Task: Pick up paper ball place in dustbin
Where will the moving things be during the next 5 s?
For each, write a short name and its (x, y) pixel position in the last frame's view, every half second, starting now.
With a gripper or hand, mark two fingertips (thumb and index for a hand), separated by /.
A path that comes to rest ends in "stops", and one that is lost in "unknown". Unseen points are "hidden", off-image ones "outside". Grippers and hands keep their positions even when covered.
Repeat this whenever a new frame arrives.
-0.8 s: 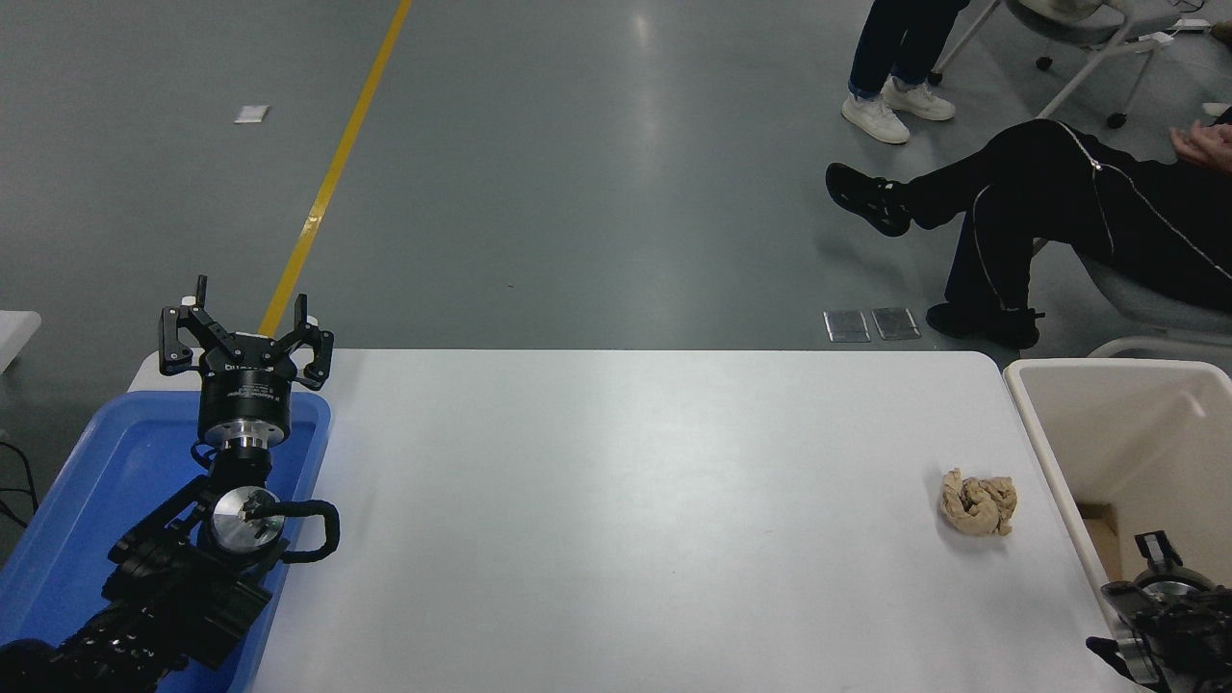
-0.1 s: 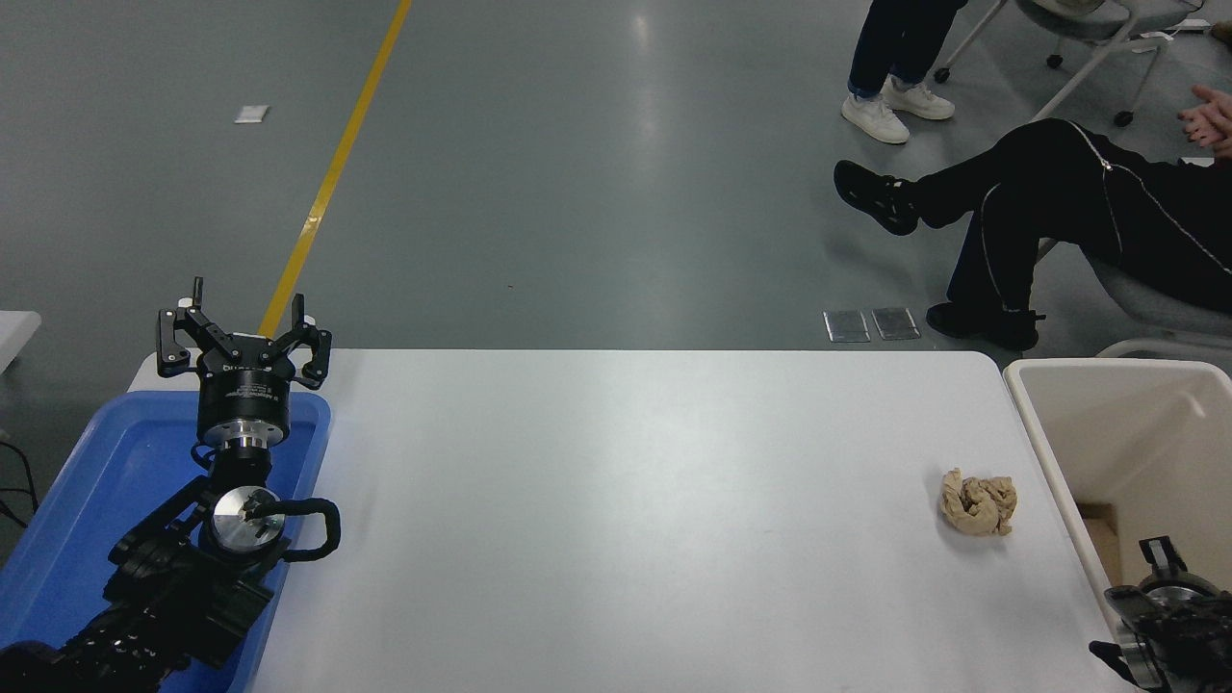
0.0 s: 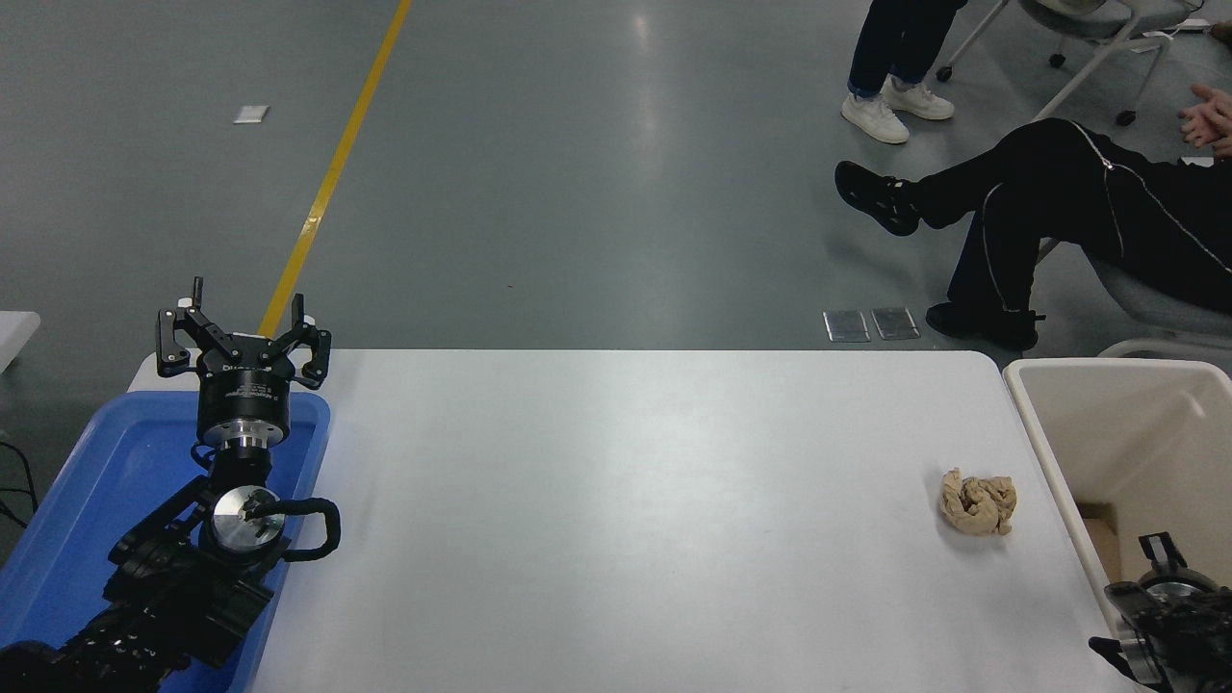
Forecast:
human hand on the left: (1194, 87)/(1178, 116) (1186, 77)/(1169, 100) (1197, 95)/(1176, 112) (1209, 100)/(1192, 114) (1196, 71)/(1186, 86) (1161, 29)/(1143, 45) (1146, 31)/(1126, 44) (1143, 36)/(1124, 50) (1137, 43)/(1119, 60) (1123, 121)/(1106, 124) (1154, 149)/(1137, 149)
human hand on the right: (1207, 110)/(1188, 129) outside outside (1218, 131)/(1204, 146) (1213, 106)/(1200, 114) (1188, 46)/(1170, 41) (1165, 37)/(1146, 35) (1167, 58)/(1149, 63) (1168, 81)/(1154, 90) (1154, 154)/(1135, 159) (1168, 169)/(1147, 173)
robot's right gripper: (1183, 574)/(1187, 583) (1195, 511)/(1230, 589) (1164, 425)/(1200, 498) (1071, 366)/(1117, 431) (1020, 310)/(1093, 358) (921, 339)/(1006, 383) (914, 372)/(1017, 409) (959, 307)/(1059, 349) (992, 371)/(1096, 402) (985, 439)/(1076, 466) (956, 473)/(1032, 508)

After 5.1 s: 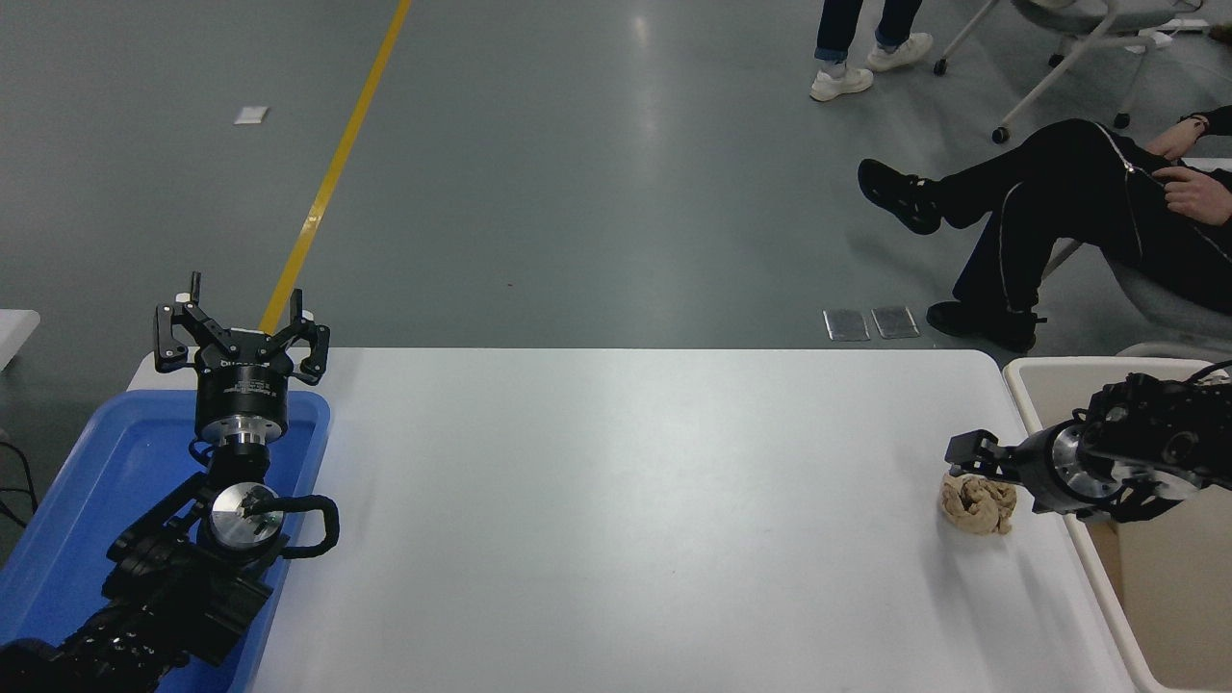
crumpled brown paper ball: (978, 502) (974, 507) (969, 513) (1000, 474) (1040, 442) (1073, 366) (1111, 338) (1147, 370) (1163, 405) (1172, 478) (1176, 510)
human hand on the left: (1163, 152)/(1145, 152) (1168, 152)/(1149, 152) (1147, 150)/(1127, 150) (1129, 145)/(1110, 145) (1145, 146)/(1126, 144) (1174, 150)/(1155, 148) (1188, 153)/(1168, 150) (1177, 153)/(1158, 150) (1168, 152)/(1149, 150) stops
human hand on the right: (1172, 169)/(1151, 173) (1176, 169)/(1156, 173) (1161, 171)/(1140, 175) (1144, 168)/(1123, 172) (1161, 167)/(1139, 171) (1184, 170)/(1164, 174) (1193, 171)/(1173, 175) (1184, 170)/(1163, 174) (1176, 167)/(1157, 171) stops
robot's right gripper: (958, 470)/(1034, 506) (947, 493)/(1020, 527) (970, 511)/(970, 511) (998, 469)/(998, 469) (1034, 446)/(1034, 446) (1056, 344)/(1056, 344) (1091, 348)/(1091, 348) (1134, 374)/(1134, 374) (1166, 395)/(1166, 395) (1182, 481)/(1182, 481) (1162, 482)/(1227, 548)

